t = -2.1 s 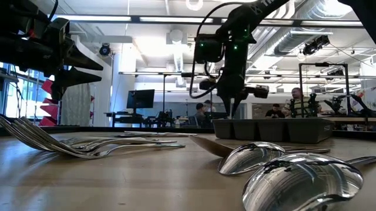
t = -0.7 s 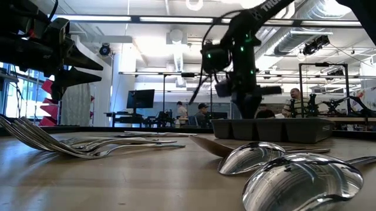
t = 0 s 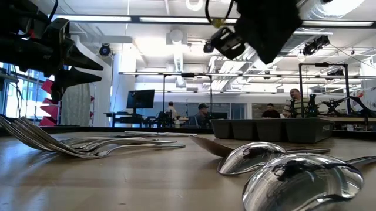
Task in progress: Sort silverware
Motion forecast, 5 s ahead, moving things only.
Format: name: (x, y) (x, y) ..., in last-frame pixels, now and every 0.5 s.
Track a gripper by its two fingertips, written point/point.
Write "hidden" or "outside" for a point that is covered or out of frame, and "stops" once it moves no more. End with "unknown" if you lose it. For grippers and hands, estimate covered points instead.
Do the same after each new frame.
silver spoon: (311, 182) (311, 182) (295, 138) (279, 93) (239, 88) (251, 113) hidden hidden hidden hidden hidden
silver spoon: (266, 156) (266, 156) (266, 156) (266, 156) (266, 156) (266, 156) (266, 156) (266, 156) (271, 158) (271, 155) (251, 131)
robot's right gripper: (267, 61)/(267, 61) (335, 89)/(302, 94) (345, 186)/(308, 179) (335, 121)/(334, 121) (245, 89)/(245, 89) (249, 120)/(248, 120) (253, 99)/(249, 97) (279, 69)/(270, 76) (285, 109)/(266, 110) (289, 171)/(273, 168) (224, 73)/(224, 73)

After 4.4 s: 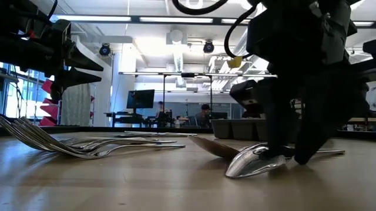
gray cutlery tray: (272, 130) (272, 130) (272, 130) (270, 130) (264, 130) (270, 130) (274, 130) stops
silver spoon: (275, 159) (255, 136) (235, 113) (244, 116) hidden hidden hidden hidden hidden hidden hidden
silver spoon: (247, 148) (241, 146) (234, 145) (233, 145) (233, 145) (233, 145) (233, 145) (233, 145) (233, 145) (234, 145) (243, 139)
robot's left gripper: (102, 79)/(103, 71) (102, 79)/(103, 71) (102, 79)/(103, 71) (101, 85)/(103, 78) stops
robot's right gripper: (292, 166)/(273, 164) (230, 96)/(229, 96) (237, 98)/(237, 98) (239, 121)/(237, 121) (251, 116)/(242, 112) (238, 107)/(231, 109) (249, 133)/(246, 132) (228, 100)/(224, 101) (246, 109)/(231, 112) (245, 151)/(234, 145) (246, 154)/(245, 154)

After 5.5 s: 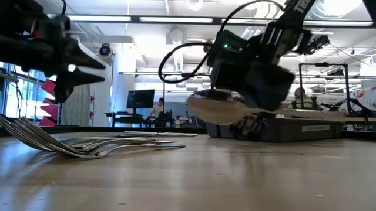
silver spoon: (257, 111) (213, 87) (213, 88) (213, 89) (210, 89) (205, 87) (201, 86) (199, 87) (199, 87) (201, 82) (208, 75)
robot's left gripper: (105, 79)/(105, 70) (137, 28)/(132, 16) (162, 56)/(156, 39) (171, 71)/(167, 62) (168, 64)/(167, 62) (170, 67)/(167, 59) (170, 66)/(168, 62) (173, 66)/(173, 66) (181, 56)/(181, 56) (181, 59)/(181, 59) (175, 71)/(176, 67)
robot's right gripper: (267, 110)/(267, 110) (211, 87)/(211, 87) (212, 89)/(212, 89) (212, 89)/(212, 89) (210, 92)/(210, 92) (214, 86)/(214, 86) (205, 77)/(205, 77) (198, 75)/(192, 85) (193, 93)/(190, 91) (195, 89)/(195, 86) (207, 88)/(207, 88)

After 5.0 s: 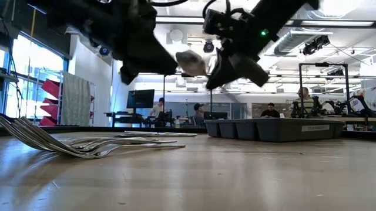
silver spoon: (208, 75) (231, 96) (240, 115) hidden hidden hidden hidden (237, 111) (241, 117) hidden hidden
robot's left gripper: (175, 71)/(176, 67) (152, 86)/(154, 83) (150, 80)/(153, 79) (149, 82)/(152, 80) (149, 83)/(152, 82) (149, 84)/(151, 83) (149, 84)/(151, 83) (149, 89)/(151, 88) (150, 92)/(153, 91) stops
robot's right gripper: (207, 88)/(207, 88) (233, 103)/(233, 103) (241, 122)/(241, 122) (241, 121)/(238, 120) (235, 119)/(231, 119) (224, 123)/(220, 122) (228, 119)/(228, 118) (239, 109)/(239, 109) (241, 123)/(240, 123) (223, 112)/(218, 111) (237, 117)/(232, 118)

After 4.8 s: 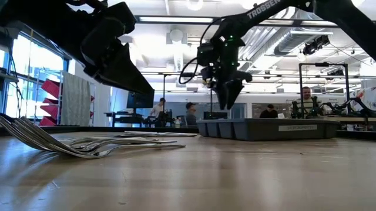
robot's right gripper: (228, 109)/(222, 110) (234, 131)/(231, 131) (223, 107)/(223, 107) (226, 79)/(226, 79) (216, 129)/(216, 129) (244, 127)/(244, 127) (275, 127)/(275, 127) (266, 124)/(266, 124) (257, 88)/(257, 88) outside outside

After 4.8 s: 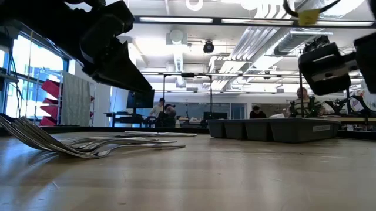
robot's left gripper: (149, 92)/(151, 90) (149, 92)/(152, 90) (149, 92)/(152, 91) (149, 92)/(152, 90) (149, 92)/(152, 90) (149, 92)/(152, 90) (150, 91)/(152, 90) (149, 92)/(151, 91) (148, 92)/(151, 90) (147, 93)/(149, 91) (114, 84)/(117, 82)
robot's right gripper: outside outside outside outside outside outside (254, 91)/(254, 91) (245, 118)/(245, 118) (246, 118)/(240, 114) (225, 73)/(217, 73) (161, 91)/(150, 90)

